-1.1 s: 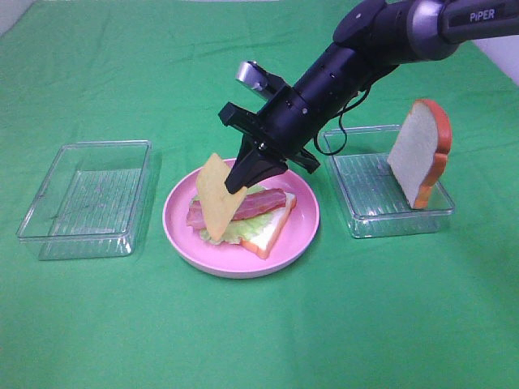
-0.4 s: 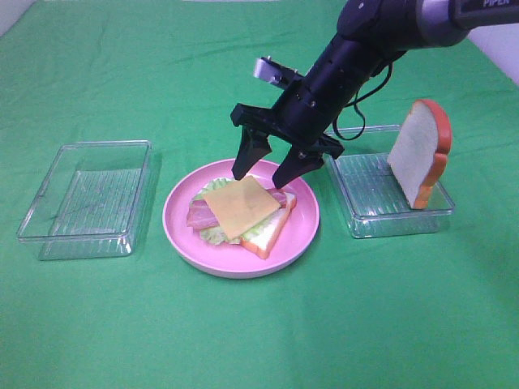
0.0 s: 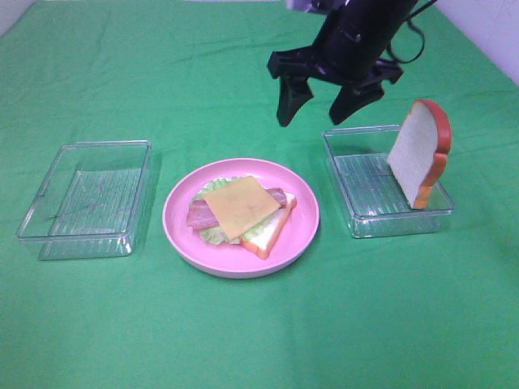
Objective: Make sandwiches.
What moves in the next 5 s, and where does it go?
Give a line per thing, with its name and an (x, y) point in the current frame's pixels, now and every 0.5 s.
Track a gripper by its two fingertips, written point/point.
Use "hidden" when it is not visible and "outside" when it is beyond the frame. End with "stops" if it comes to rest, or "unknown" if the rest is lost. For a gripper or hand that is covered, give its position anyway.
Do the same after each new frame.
white bread slice: (419, 153) (419, 154) (418, 154) (414, 153) (379, 128) (344, 104) (253, 154) (216, 186) (218, 195) (231, 202) (232, 203)
black robot gripper: (284, 126)/(336, 123) (328, 118)/(381, 113) (363, 131)/(412, 126) (394, 142)/(439, 137) (373, 116)/(406, 115) (352, 90)/(374, 93) (265, 142)/(283, 149) (225, 175)/(244, 182) (230, 185)/(254, 193) (242, 186)/(293, 203) (330, 176)/(394, 170)

